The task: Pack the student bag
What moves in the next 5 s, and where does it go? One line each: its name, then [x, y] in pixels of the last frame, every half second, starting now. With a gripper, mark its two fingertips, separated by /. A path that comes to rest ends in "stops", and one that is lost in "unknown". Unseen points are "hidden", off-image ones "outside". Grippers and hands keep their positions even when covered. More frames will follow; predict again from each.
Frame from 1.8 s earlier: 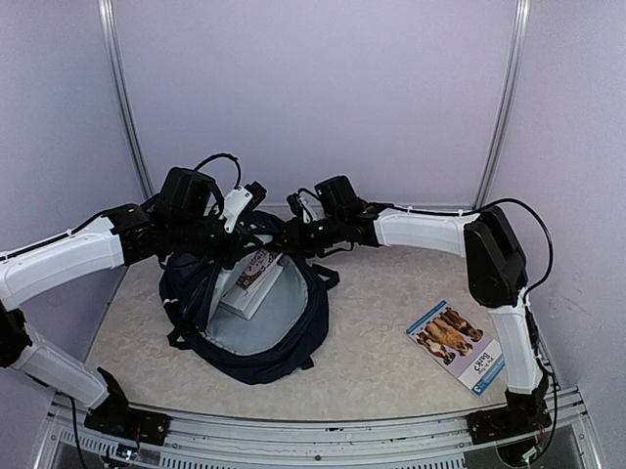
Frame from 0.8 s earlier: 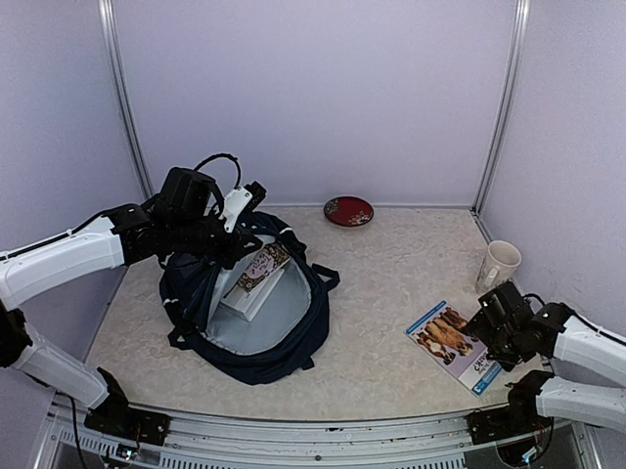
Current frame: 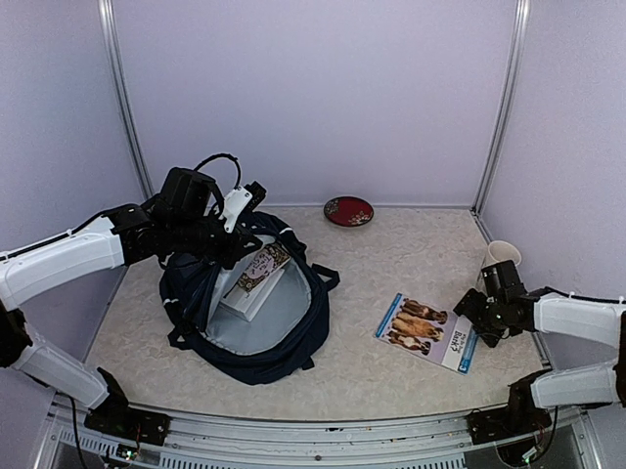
navy backpack: [246, 302] [243, 304] [241, 304] [230, 302] [230, 302] [233, 303] [227, 300] stops
thin dog picture book: [427, 332] [363, 330] [363, 332] [331, 334] [332, 327] [343, 329] [315, 326] [306, 325] [306, 326] [312, 326] [285, 330]
thick book with patterned cover: [249, 279] [247, 280] [246, 280] [240, 280] [240, 280] [242, 280] [237, 280] stops
robot's right gripper: [456, 311]/[478, 334] [386, 309]/[410, 323] [393, 320]/[420, 332] [360, 315]/[377, 325] [356, 292]/[374, 304] [361, 324]/[391, 331] [340, 313]/[359, 325] [325, 291]/[336, 302] [332, 316]/[348, 327] [327, 323]/[354, 327] [307, 323]/[329, 331]

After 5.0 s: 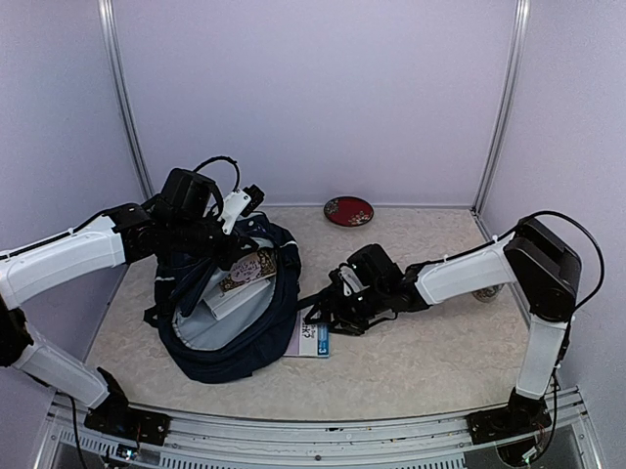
thin dog picture book: [283, 330] [265, 325] [272, 321] [276, 320] [271, 320] [276, 325] [331, 276] [359, 238] [284, 268] [255, 276] [248, 257]
robot's left gripper: [254, 244]/[256, 247] [254, 244]/[256, 247] [242, 231]/[244, 233] [236, 225]/[239, 227] [235, 225]/[238, 226] [236, 225]/[239, 227] [234, 222]/[237, 224] [233, 222]/[236, 224] [233, 222]/[236, 224] [234, 222]/[237, 224] [238, 225]/[241, 227]
robot's right gripper: [305, 322]/[327, 330] [292, 307]/[307, 318] [308, 310]/[327, 314] [312, 321]/[327, 326] [299, 322]/[309, 329] [307, 329]/[308, 329] [387, 292]/[387, 292] [405, 225]/[405, 225] [321, 273]/[321, 273] [297, 273]/[297, 274] [277, 263]/[277, 263]

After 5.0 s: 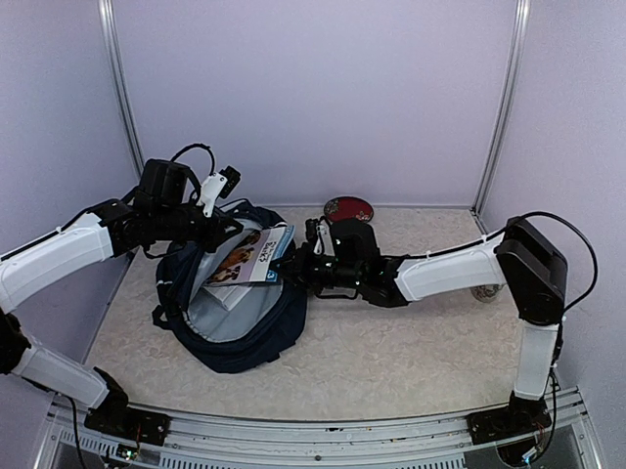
navy backpack: [232, 290] [232, 290] [232, 290] [230, 290] [223, 291] [223, 291] [231, 292] [231, 292] [247, 294] [275, 296] [285, 296]
thin dog picture book: [247, 257] [231, 260] [224, 261] [221, 262] [211, 266] [210, 267] [218, 272] [218, 272] [236, 277] [266, 283] hidden
thick book with patterned cover: [239, 269] [239, 270] [239, 271] [236, 271] [229, 271] [229, 272] [238, 273] [238, 273] [255, 277] [285, 282] hidden
robot's left gripper: [238, 226]/[241, 227] [240, 227]/[243, 229] [236, 224]/[239, 225] [236, 224]/[238, 225] [234, 225]/[236, 227] [233, 226]/[236, 227] [235, 224]/[238, 225] [237, 225]/[239, 227] [244, 223]/[259, 234] [245, 209]/[266, 220] [258, 208]/[268, 230]
robot's right gripper: [273, 265]/[274, 265] [226, 263]/[236, 270] [239, 269]/[261, 274] [249, 286]/[257, 288] [222, 296]/[222, 296] [209, 314]/[217, 316] [243, 279]/[267, 275] [264, 300]/[292, 292] [315, 304]/[315, 304] [356, 296]/[356, 296] [365, 290]/[367, 289]

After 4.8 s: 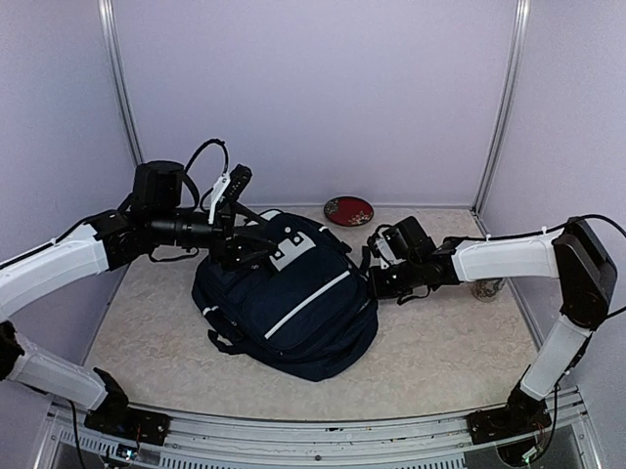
navy backpack: [285, 296] [285, 296] [285, 296] [284, 287] [280, 274] [276, 274] [274, 274] [275, 274] [283, 278] [293, 299] [299, 303]
robot's left gripper: [265, 223]/[274, 247] [219, 221]/[247, 224] [222, 249]/[245, 252] [226, 264]/[248, 268] [217, 296]/[242, 301] [189, 265]/[217, 254] [197, 274]/[222, 264] [186, 257]/[213, 245] [206, 272]/[222, 268] [213, 309]/[215, 308] [220, 322]/[222, 321]
robot's right gripper: [367, 289]/[367, 289] [364, 265]/[381, 262] [357, 292]/[376, 291] [347, 299]/[365, 299] [334, 253]/[352, 252] [347, 282]/[366, 283] [335, 296]/[350, 298] [339, 297]/[355, 298] [348, 294]/[365, 294] [382, 275]/[403, 274] [362, 297]/[379, 296]

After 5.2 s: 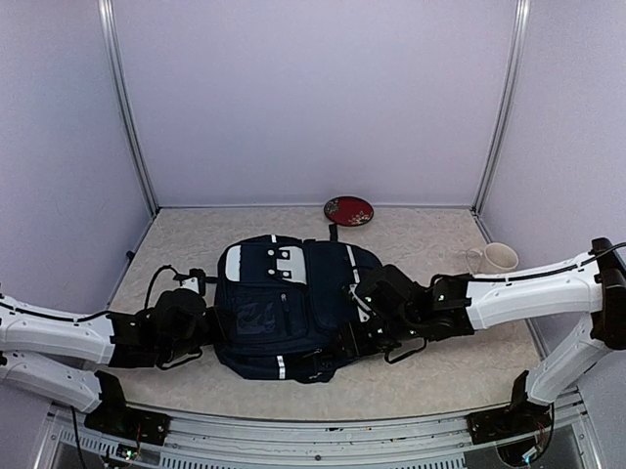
navy backpack: [301, 306] [309, 296] [311, 298] [312, 298] [313, 298] [312, 298] [307, 298] [299, 298] [289, 299] stops
robot's left gripper: [229, 315]/[231, 315] [238, 302]/[240, 302] [245, 309]/[247, 309] [246, 310]/[248, 310] [246, 310]/[248, 310] [245, 308]/[247, 307] [244, 308]/[246, 308] [227, 300]/[229, 299] [204, 297]/[209, 295] [249, 272]/[273, 288] [308, 331]/[316, 351]
robot's right gripper: [331, 347]/[350, 343] [346, 338]/[364, 335] [340, 354]/[360, 348] [315, 343]/[340, 339] [333, 339]/[334, 339] [336, 339]/[337, 339] [330, 340]/[332, 340] [364, 333]/[365, 333] [376, 324]/[376, 324] [368, 328]/[368, 328] [366, 329]/[367, 329]

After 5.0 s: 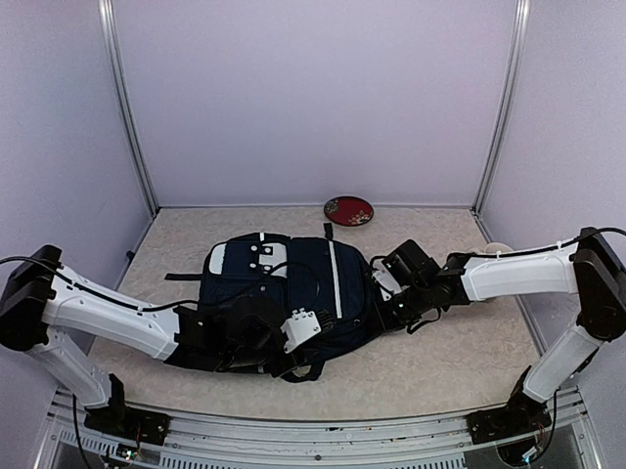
navy backpack: [289, 301] [288, 301] [288, 303] [286, 308] [282, 309] [265, 312] [237, 320] [237, 320] [237, 320] [242, 320] [255, 325]
robot's left gripper: [307, 331]/[316, 352] [303, 333]/[305, 336] [297, 334]/[298, 336] [292, 336]/[293, 339] [271, 322]/[278, 334] [210, 297]/[241, 308] [234, 311]/[246, 323] [261, 366]/[271, 385] [264, 355]/[273, 374] [278, 359]/[279, 361] [294, 370]/[295, 372]
robot's right gripper: [367, 329]/[367, 329] [366, 329]/[366, 329] [382, 308]/[383, 308] [381, 283]/[382, 283] [372, 286]/[372, 286] [353, 322]/[354, 322] [279, 370]/[280, 370] [289, 372]/[289, 372] [290, 369]/[291, 369] [317, 349]/[317, 349] [339, 312]/[339, 312]

